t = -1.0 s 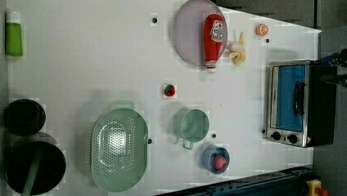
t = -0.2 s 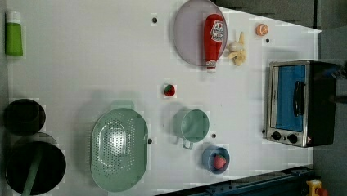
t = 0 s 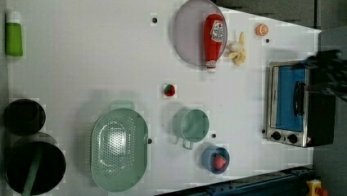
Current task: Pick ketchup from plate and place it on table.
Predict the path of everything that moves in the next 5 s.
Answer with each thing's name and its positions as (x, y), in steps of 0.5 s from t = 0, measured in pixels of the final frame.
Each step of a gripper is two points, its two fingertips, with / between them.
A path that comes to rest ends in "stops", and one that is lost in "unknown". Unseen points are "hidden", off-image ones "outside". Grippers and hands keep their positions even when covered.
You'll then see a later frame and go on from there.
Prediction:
red ketchup bottle: (214, 40) (214, 40) (214, 40) (214, 39) (214, 38) (214, 38) (217, 39) (239, 42) (297, 45) (296, 82) (262, 99)
black robot gripper: (291, 67)/(305, 89) (242, 71)/(260, 82) (226, 64)/(244, 71) (215, 55)/(233, 61) (204, 47)/(222, 52) (201, 43)/(218, 47) (205, 42)/(220, 47) (224, 44)/(241, 48) (279, 45)/(297, 51) (280, 80)/(297, 86) (248, 99)/(265, 105)

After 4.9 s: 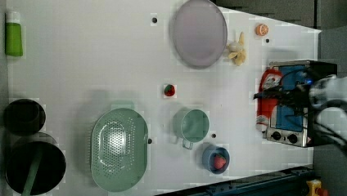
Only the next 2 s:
red ketchup bottle: (268, 97) (241, 105) (229, 105) (226, 106) (226, 106)
black robot gripper: (254, 97)/(271, 103) (229, 106)/(246, 110) (232, 98)/(249, 105) (278, 80)/(292, 96) (327, 63)/(338, 87)

